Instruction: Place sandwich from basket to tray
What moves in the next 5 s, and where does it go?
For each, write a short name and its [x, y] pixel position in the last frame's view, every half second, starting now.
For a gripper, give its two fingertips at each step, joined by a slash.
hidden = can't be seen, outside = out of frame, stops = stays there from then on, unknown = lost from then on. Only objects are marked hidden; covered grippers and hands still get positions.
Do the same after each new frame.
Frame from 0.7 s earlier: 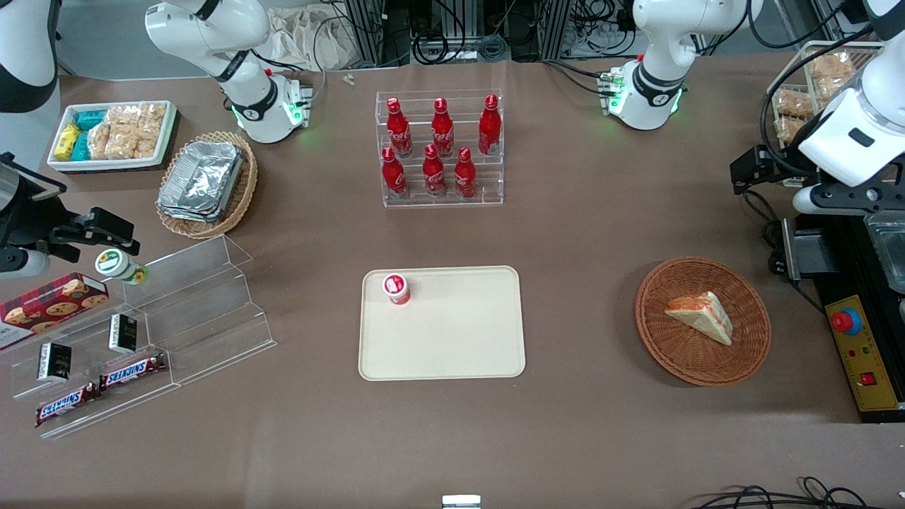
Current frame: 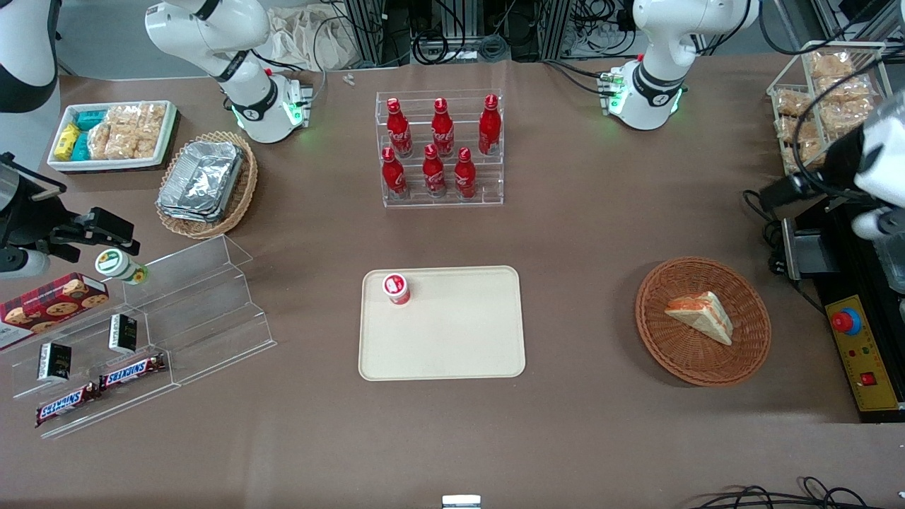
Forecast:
triangular sandwich: [703, 315] [703, 315] [703, 315] [703, 315] [669, 298] [634, 281] [605, 266] hidden hidden hidden [499, 303]
right gripper: [761, 206]/[768, 211] [746, 238]/[748, 249] [731, 269]/[727, 288] [715, 300]/[707, 327] [680, 283]/[670, 306] [644, 266]/[633, 286] [606, 254]/[596, 270] [556, 274]/[557, 283] [505, 294]/[519, 296] [491, 301]/[508, 301] [491, 304]/[509, 304]

